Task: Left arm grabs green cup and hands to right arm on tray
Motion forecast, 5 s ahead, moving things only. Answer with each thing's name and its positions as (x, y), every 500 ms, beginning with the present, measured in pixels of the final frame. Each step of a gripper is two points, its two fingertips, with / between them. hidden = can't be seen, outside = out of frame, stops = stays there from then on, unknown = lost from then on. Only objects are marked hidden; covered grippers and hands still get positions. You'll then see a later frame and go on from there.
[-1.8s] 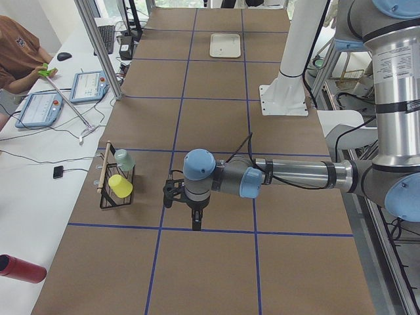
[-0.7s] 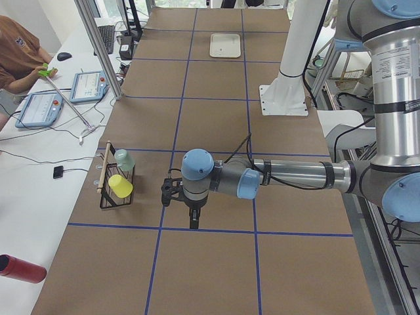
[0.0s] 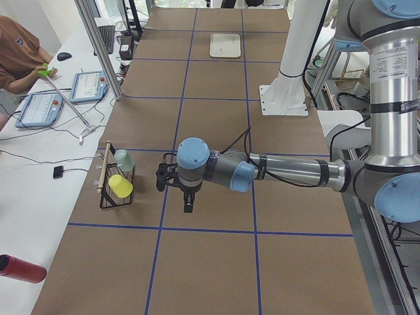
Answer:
robot's left gripper: (188, 207)/(190, 184) (170, 180)/(172, 159) (149, 159)/(152, 142) (137, 152)/(140, 137) (134, 154)/(137, 140) (130, 156)/(132, 142) (126, 160)/(128, 145) (121, 161)/(123, 147) (120, 162)/(122, 148) (120, 163)/(123, 149) (119, 158)/(121, 148)

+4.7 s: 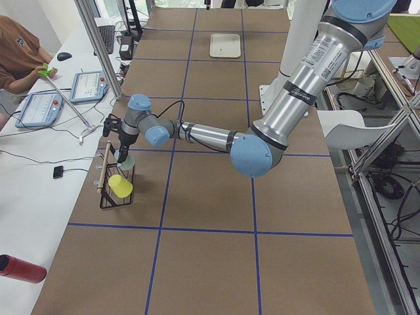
pale green cup: (125, 159) (125, 148) (125, 136) hidden hidden hidden hidden (199, 24) (205, 20) (209, 16) (211, 14)
robot's left gripper: (120, 162)/(122, 150) (117, 154)/(119, 143) (119, 143)/(120, 131) (141, 115)/(141, 103) (171, 83)/(168, 70) (187, 67)/(182, 54) (188, 56)/(182, 44) (196, 41)/(188, 29) (207, 34)/(198, 23) (211, 30)/(201, 20) (214, 27)/(204, 17)
robot's right gripper: (207, 11)/(205, 6) (207, 10)/(205, 5) (207, 10)/(205, 5) (205, 12)/(202, 7) (198, 19)/(195, 15) (193, 20)/(193, 21) (195, 19)/(197, 25) (201, 18)/(204, 28) (208, 17)/(210, 31) stops

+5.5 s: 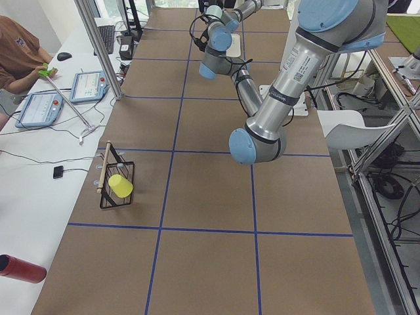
pale green cup: (214, 13) (213, 12) (211, 10) hidden hidden hidden hidden (216, 31) (219, 36) (220, 38) (222, 39)
robot's left gripper: (215, 27)/(206, 18) (217, 28)/(207, 17) (218, 27)/(205, 13) (210, 27)/(198, 12) (200, 34)/(188, 17) (196, 44)/(186, 27) (189, 58)/(180, 40) (186, 65)/(178, 48) stops
robot's right gripper: (212, 17)/(212, 25) (212, 18)/(213, 21) (212, 19)/(212, 20) (210, 22)/(210, 23) (208, 31)/(208, 32) (210, 33)/(210, 33) (211, 29)/(211, 29) (216, 29)/(216, 29) (218, 34)/(218, 34) (221, 36)/(221, 36) (221, 38)/(221, 37)

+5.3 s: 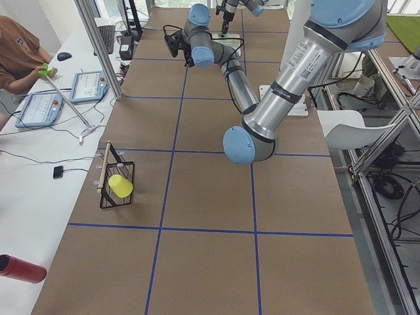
robot's left gripper: (186, 65)/(178, 49) (186, 65)/(177, 49) (181, 87)/(176, 70) (176, 136)/(178, 121) (177, 188)/(184, 170) (183, 204)/(188, 182) (190, 206)/(193, 184) (200, 213)/(202, 189) stops
robot's right gripper: (222, 38)/(221, 35) (221, 31)/(220, 26) (214, 15)/(214, 11) (204, 5)/outside (205, 3)/outside (206, 4)/outside (205, 5)/outside (207, 6)/outside stops

